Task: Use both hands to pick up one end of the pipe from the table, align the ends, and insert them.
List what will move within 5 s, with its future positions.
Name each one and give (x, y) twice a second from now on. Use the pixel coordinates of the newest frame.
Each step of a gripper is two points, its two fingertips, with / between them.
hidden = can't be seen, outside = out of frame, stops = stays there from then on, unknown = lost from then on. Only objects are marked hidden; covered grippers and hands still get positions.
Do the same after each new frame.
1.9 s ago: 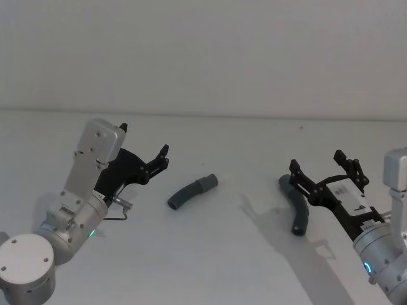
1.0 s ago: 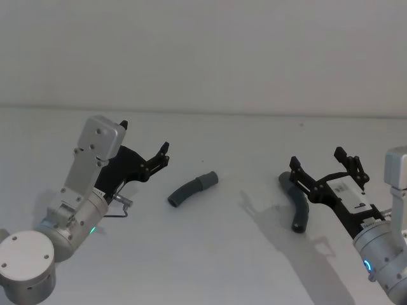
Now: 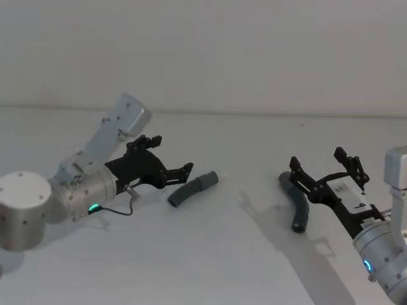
left gripper: (160, 137)/(191, 164) (170, 144)/(196, 173) (178, 150)/(201, 180) (183, 155)/(205, 185) (186, 160)/(209, 188) (188, 165)/(212, 192) (192, 169)/(212, 191) (195, 172)/(209, 188) (198, 175)/(207, 186) stops
right gripper: (294, 158)/(338, 148) (293, 160)/(338, 150) (293, 161)/(338, 151) (293, 161)/(338, 151) (293, 161)/(338, 151) (293, 161)/(338, 151) (293, 161)/(338, 151) (293, 161)/(338, 151) (293, 161)/(337, 152) (292, 163)/(335, 155) (292, 166)/(333, 158)

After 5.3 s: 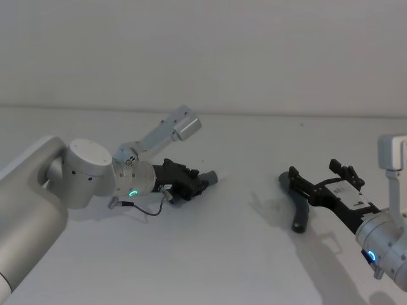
gray hose with white connector: (195, 188) (195, 188) (195, 188) (195, 188) (195, 188) (195, 188) (196, 188) (197, 187) (198, 186) (200, 172) (193, 163)
gray hose with wide cuff: (298, 202) (298, 202) (298, 202) (298, 202) (298, 202) (298, 202) (297, 202) (297, 203) (296, 203) (298, 183) (312, 169)
left gripper: (198, 172)/(208, 183) (198, 172)/(208, 183) (198, 172)/(208, 183) (198, 174)/(208, 185) (198, 175)/(208, 186) (198, 175)/(208, 186) (199, 175)/(208, 186) (200, 174)/(209, 186) (201, 174)/(211, 186) (203, 159)/(212, 172) (197, 151)/(205, 165)
right gripper: (291, 167)/(332, 160) (287, 178)/(325, 170) (281, 184)/(318, 174) (277, 192)/(313, 182) (276, 200)/(312, 189) (277, 202)/(310, 190) (282, 200)/(304, 192) (285, 198)/(301, 192) (288, 197)/(299, 191) (291, 178)/(303, 171) (303, 163)/(317, 156)

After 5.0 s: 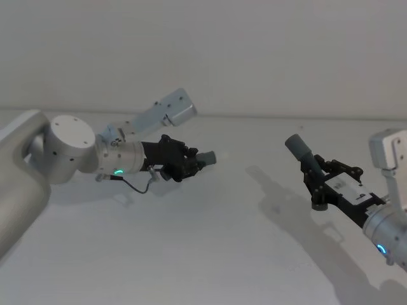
gray hose with white connector: (193, 163) (198, 158) (204, 153) (205, 153) (203, 156) (201, 160) (201, 164) (203, 165) (205, 166) (207, 167) (208, 168)
gray hose with wide cuff: (312, 169) (302, 178) (293, 186) (286, 194) (284, 200) (286, 203) (292, 204) (297, 203) (295, 204) stops
left gripper: (197, 151)/(205, 165) (204, 146)/(208, 161) (210, 141)/(212, 158) (212, 140)/(212, 159) (211, 144)/(211, 163) (210, 147)/(209, 167) (210, 151)/(209, 171) (212, 153)/(210, 173) (214, 153)/(213, 173) (216, 155)/(215, 174) (218, 156)/(217, 175)
right gripper: (303, 163)/(317, 156) (293, 174)/(304, 164) (282, 184)/(292, 172) (274, 193)/(283, 179) (271, 199)/(279, 184) (273, 203)/(281, 188) (279, 204)/(287, 190) stops

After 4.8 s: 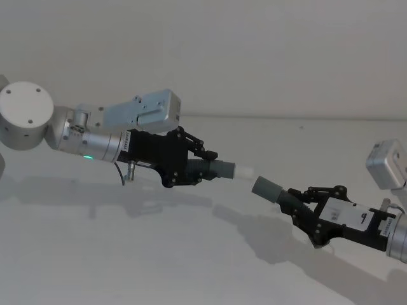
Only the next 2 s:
gray hose with white connector: (208, 168) (209, 168) (211, 170) (212, 174) (212, 179)
left gripper: (218, 156)/(216, 175) (219, 156)/(218, 175) (221, 158)/(219, 177) (222, 163)/(220, 182) (223, 167)/(220, 187)

